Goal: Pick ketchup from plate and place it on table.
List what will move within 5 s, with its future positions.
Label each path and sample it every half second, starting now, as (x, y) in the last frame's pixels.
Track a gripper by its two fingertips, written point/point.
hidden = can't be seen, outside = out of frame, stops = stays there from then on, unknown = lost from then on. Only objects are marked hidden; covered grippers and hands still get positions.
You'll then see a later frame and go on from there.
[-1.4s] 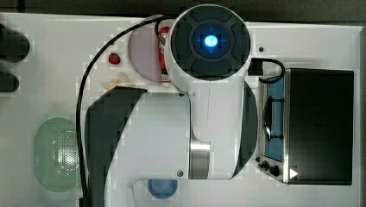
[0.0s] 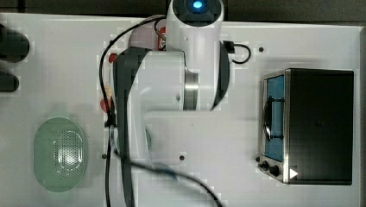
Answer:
red ketchup bottle: (166, 55) (166, 55) hidden (166, 55) (166, 55) (168, 52) (181, 64) (196, 78) (206, 96) (195, 109) hidden
gripper: (196, 88)/(172, 67) (191, 75)/(167, 64) (185, 66)/(161, 62) (181, 61)/(158, 60) (177, 62)/(160, 61) (175, 57)/(159, 56) (174, 56)/(154, 53) (200, 70)/(176, 65) (220, 110)/(199, 103) (204, 129)/(187, 124) (203, 132)/(181, 126)

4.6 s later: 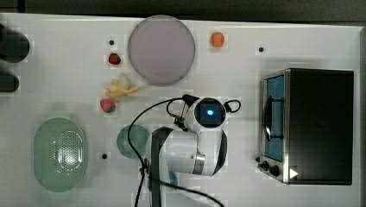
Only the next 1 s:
gripper: (202, 131)/(186, 126) (203, 133)/(181, 127) (209, 118)/(182, 104)

